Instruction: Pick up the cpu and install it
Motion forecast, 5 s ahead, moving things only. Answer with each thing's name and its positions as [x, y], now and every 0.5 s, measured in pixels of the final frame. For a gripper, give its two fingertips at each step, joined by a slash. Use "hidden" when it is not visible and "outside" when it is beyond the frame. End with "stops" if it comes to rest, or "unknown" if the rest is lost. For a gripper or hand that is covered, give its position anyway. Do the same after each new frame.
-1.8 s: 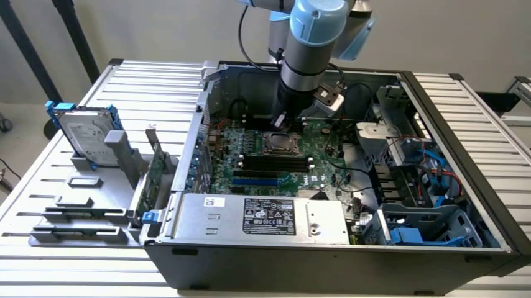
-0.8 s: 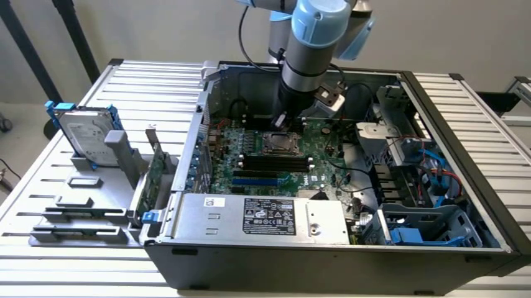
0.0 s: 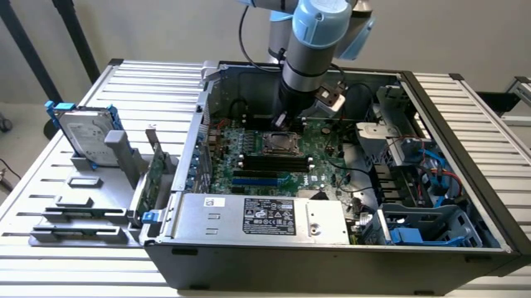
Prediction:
gripper: [287, 131]/[287, 131] [286, 130]/[286, 130] [286, 132]/[287, 131] [286, 134]/[286, 134] [283, 135]/[283, 134] [280, 135]/[280, 135] [276, 136]/[276, 136] [275, 138]/[275, 137] [275, 140]/[275, 140] [274, 141]/[274, 140] [268, 142]/[268, 142]

